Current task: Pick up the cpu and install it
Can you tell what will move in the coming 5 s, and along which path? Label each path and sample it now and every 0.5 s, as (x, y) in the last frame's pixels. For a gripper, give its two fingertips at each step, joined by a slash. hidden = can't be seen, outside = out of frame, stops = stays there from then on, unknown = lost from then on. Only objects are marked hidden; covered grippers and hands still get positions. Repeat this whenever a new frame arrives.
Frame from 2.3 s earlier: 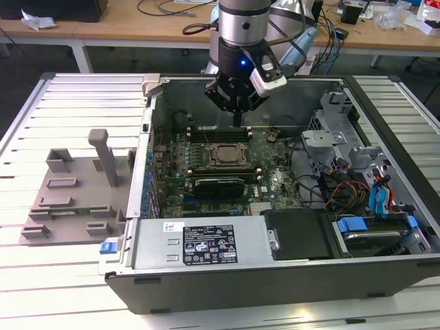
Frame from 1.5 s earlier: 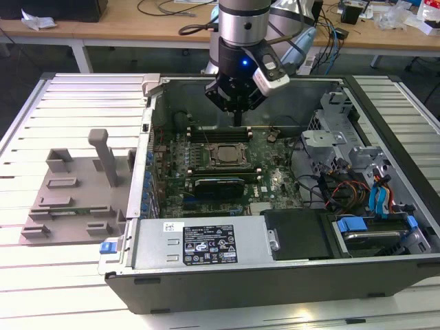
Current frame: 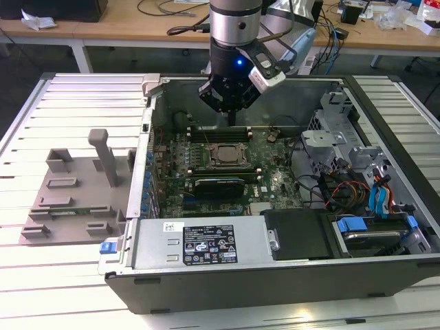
gripper: (231, 124)/(231, 124) (225, 126)/(224, 126) (223, 126)/(223, 126) (222, 126)/(221, 126) (216, 126)/(216, 126) (211, 126)/(210, 126) (205, 126)/(204, 126) (200, 126)/(200, 126) (195, 126)/(195, 126) (188, 126)/(188, 126) (182, 126)/(181, 126)

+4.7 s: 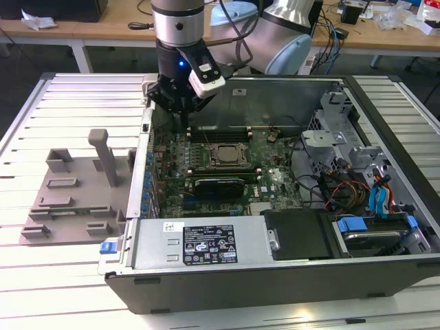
thin metal socket lever: (205, 135) (204, 136) (203, 136) (202, 136) (202, 136) (202, 136) (205, 136) (209, 136) (219, 138) stops
gripper: (185, 126)/(185, 126) (179, 126)/(178, 126) (172, 126)/(172, 126) (178, 127)/(178, 127) (189, 126)/(188, 126) (193, 125)/(193, 125) (199, 125)/(199, 125) (205, 126)/(205, 126) (210, 126)/(210, 126) stops

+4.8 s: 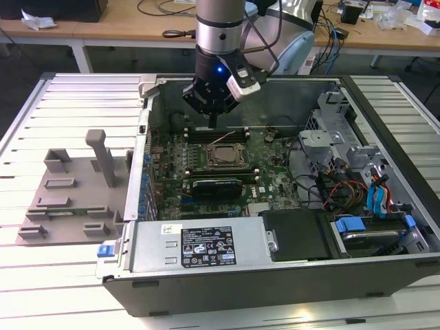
gripper: (212, 127)/(212, 127) (212, 128)/(212, 128) (212, 130)/(212, 130) (212, 134)/(212, 134) (214, 137)/(213, 137) (215, 138)/(215, 138) (219, 139)/(219, 139) (224, 142)/(224, 142) (227, 144)/(227, 144) stops

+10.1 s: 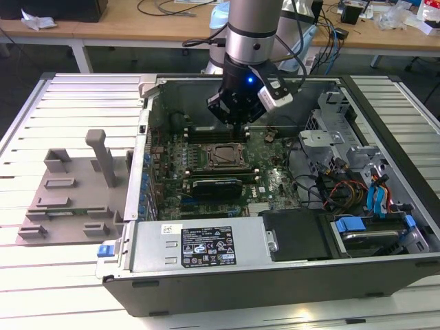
gripper: (235, 136)/(234, 136) (235, 138)/(235, 138) (236, 143)/(235, 143) (236, 150)/(236, 150) (231, 157)/(231, 157) (220, 160)/(220, 160) (216, 166)/(216, 166) (214, 172)/(214, 172) (213, 173)/(213, 173) (211, 170)/(210, 170) (211, 168)/(211, 168)

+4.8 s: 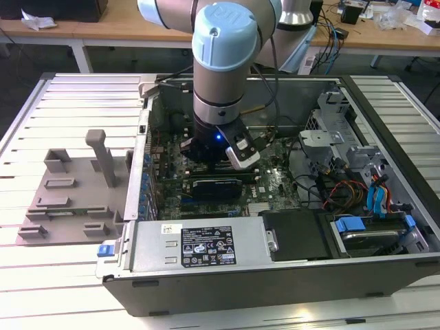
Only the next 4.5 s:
gripper: (211, 169)/(211, 169) (208, 167)/(207, 167) (206, 167)/(205, 167) (206, 168)/(205, 168) (207, 167)/(207, 167) (213, 167)/(213, 167) (223, 165)/(223, 165) (234, 162)/(233, 162) (240, 162)/(240, 162) (243, 158)/(243, 158)

